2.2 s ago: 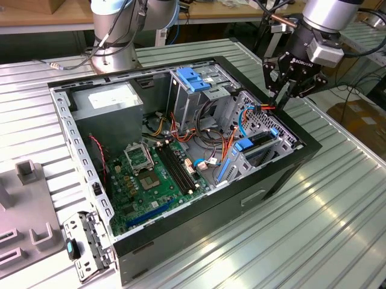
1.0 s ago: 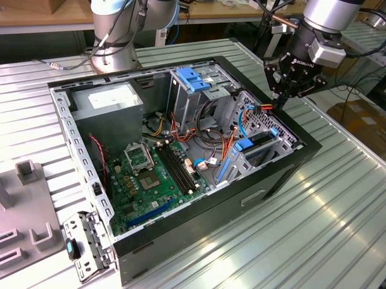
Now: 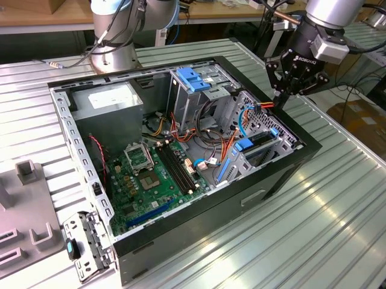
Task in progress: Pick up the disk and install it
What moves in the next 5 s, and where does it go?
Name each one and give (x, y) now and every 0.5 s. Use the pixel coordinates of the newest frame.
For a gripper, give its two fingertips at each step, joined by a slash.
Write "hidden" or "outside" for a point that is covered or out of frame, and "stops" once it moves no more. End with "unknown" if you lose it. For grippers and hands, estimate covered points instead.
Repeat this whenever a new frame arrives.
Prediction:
black SATA power connector: (277, 106) (274, 108) (271, 110) (270, 111) stops
gripper: (277, 103)/(280, 103) (275, 104)/(278, 105) (272, 106)/(275, 106) (270, 107)/(273, 107) stops

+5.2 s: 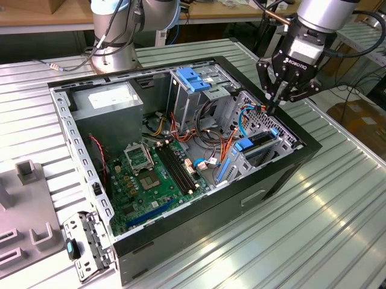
black SATA power connector: (268, 111) (268, 111) (268, 111) (268, 111) (268, 111) (267, 112) (264, 112) (263, 113) (262, 115) stops
gripper: (269, 107)/(272, 108) (269, 107)/(272, 109) (269, 107)/(272, 108) (269, 107)/(272, 109) (269, 107)/(272, 109) (269, 108)/(272, 109) (265, 109)/(268, 111) (264, 110)/(266, 112) (263, 111)/(265, 113) stops

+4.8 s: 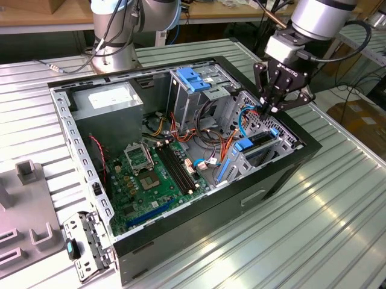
black SATA power connector: (261, 116) (261, 118) (262, 120) (262, 123) (263, 125) (262, 127) stops
gripper: (263, 112)/(266, 114) (264, 115)/(267, 117) (265, 117)/(268, 119) (266, 120)/(268, 123) (265, 122)/(268, 124) (265, 124)/(268, 126) (265, 126)/(267, 128) stops

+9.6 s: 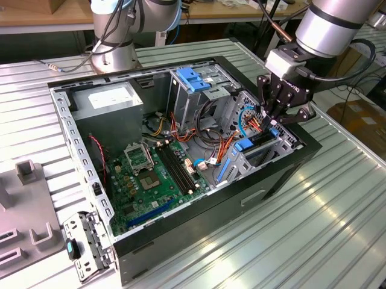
gripper: (267, 127)/(267, 127) (267, 127)/(267, 127) (266, 127)/(266, 127) (266, 127)/(266, 127) (266, 127)/(266, 127) (265, 128)/(265, 128) (262, 128)/(263, 128) (265, 123)/(265, 123) (267, 120)/(268, 120) (269, 116)/(269, 116) (269, 114)/(269, 114)

